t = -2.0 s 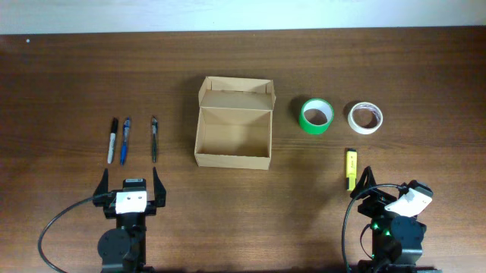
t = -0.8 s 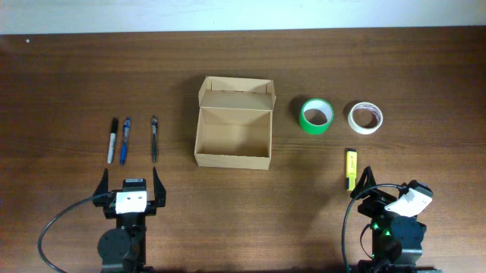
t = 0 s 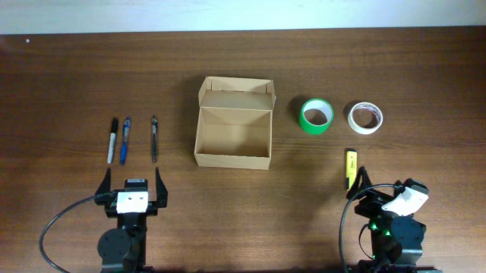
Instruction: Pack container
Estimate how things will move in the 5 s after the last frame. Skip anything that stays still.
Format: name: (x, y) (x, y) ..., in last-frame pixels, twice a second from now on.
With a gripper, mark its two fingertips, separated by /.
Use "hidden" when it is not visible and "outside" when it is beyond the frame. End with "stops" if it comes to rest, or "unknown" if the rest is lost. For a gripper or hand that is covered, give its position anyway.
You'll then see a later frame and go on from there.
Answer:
green tape roll: (316, 116) (316, 116) (316, 116) (316, 116) (316, 116) (313, 112) (297, 93) (280, 74) (231, 101) (226, 119) (220, 133)
robot's left gripper: (111, 170)/(154, 169) (106, 159)/(153, 160) (102, 108)/(144, 110) (102, 115)/(139, 113) stops
robot's right gripper: (364, 169)/(397, 183) (354, 163)/(391, 169) (353, 116)/(393, 123) (333, 104)/(364, 112) (320, 107)/(351, 111) (324, 113)/(343, 116) (332, 119)/(332, 119) (317, 72)/(318, 72) (242, 93)/(243, 93) (238, 109)/(238, 108) (232, 123)/(232, 123)

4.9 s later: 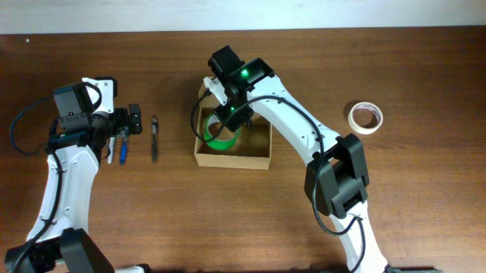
white tape roll: (365, 118) (365, 118) (365, 118) (365, 118) (365, 118) (364, 118) (362, 119) (361, 120) (301, 64) (247, 108) (224, 128)
robot's right gripper: (232, 122)/(233, 122) (228, 132)/(237, 125) (228, 112)/(241, 100) (368, 51)/(394, 51) (374, 106)/(393, 112) (370, 115)/(388, 121) (373, 125)/(387, 130) (372, 127)/(372, 127) (311, 61)/(312, 61) (232, 105)/(233, 105) (233, 118)/(233, 118)

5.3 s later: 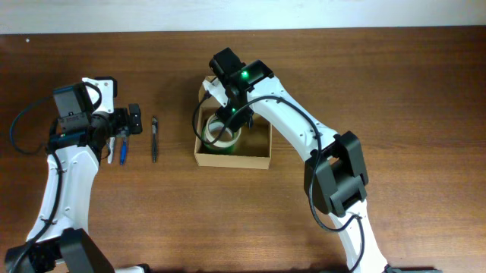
yellow highlighter: hidden hidden (351, 169) (351, 169) (351, 169) (351, 169) (352, 169) (353, 167) (337, 159) (300, 152) (263, 145)
robot's right gripper: (233, 121)/(233, 121) (230, 129)/(237, 122) (350, 51)/(370, 49) (355, 105)/(371, 107) (345, 158)/(360, 159) (350, 165)/(369, 168) (347, 167)/(365, 171) (355, 169)/(356, 169) (357, 122)/(358, 122) (261, 94)/(262, 92) (233, 137)/(233, 136)

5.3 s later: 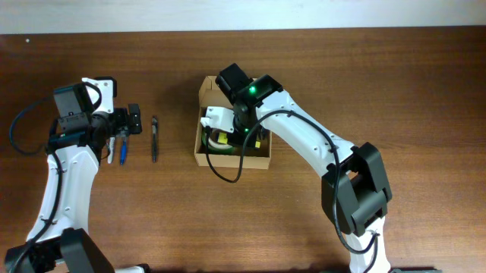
yellow highlighter: (241, 141) (238, 153) (232, 158) stops
robot's left gripper: (101, 115)/(138, 113) (101, 115)/(138, 113) (101, 115)/(138, 113) (101, 115)/(138, 113) (101, 115)/(138, 113) (121, 130)/(149, 126) (109, 130)/(137, 125) (101, 132)/(126, 131) (97, 135)/(120, 135) (97, 129)/(119, 129) (108, 139)/(124, 139)
robot's right gripper: (236, 143)/(237, 141) (235, 157)/(236, 151) (236, 160)/(237, 150) (213, 114)/(221, 103) (359, 19)/(408, 15) (401, 47)/(447, 56) (396, 56)/(440, 64) stops

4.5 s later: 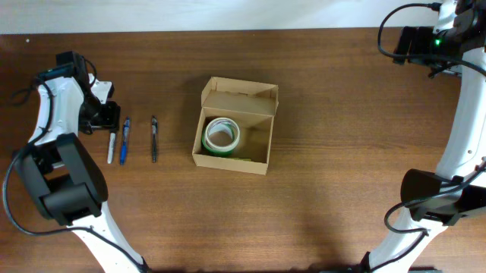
black-capped marker: (112, 140) (112, 140) (139, 133) (185, 121) (231, 109) (236, 118) (231, 131) (229, 141) (233, 146) stops
robot's left gripper: (97, 129)/(119, 129) (108, 139)/(124, 139) (117, 142)/(117, 142) (143, 64)/(144, 65) (245, 93)/(246, 93) (232, 124)/(232, 124) (236, 133)/(236, 134) (238, 144)/(238, 145) (234, 150)/(234, 155) (227, 118)/(230, 131) (106, 93)/(124, 99)

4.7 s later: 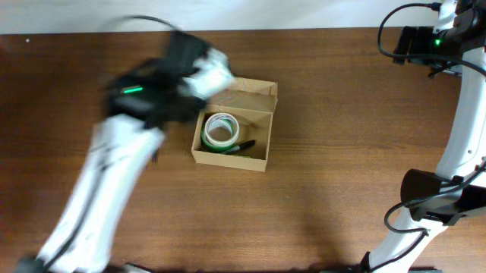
blue pen: hidden hidden hidden (125, 139) (121, 130) (118, 122) (151, 125) (194, 132) (236, 139) (238, 142) (238, 146)
robot's left gripper: (188, 87)/(197, 100) (112, 119)/(129, 123) (122, 143)/(136, 145) (115, 152)/(130, 153) (124, 152)/(124, 152) (122, 144)/(123, 144) (159, 68)/(159, 69) (224, 133)/(224, 133) (222, 140)/(222, 140) (224, 143)/(224, 144) (224, 150)/(224, 150)

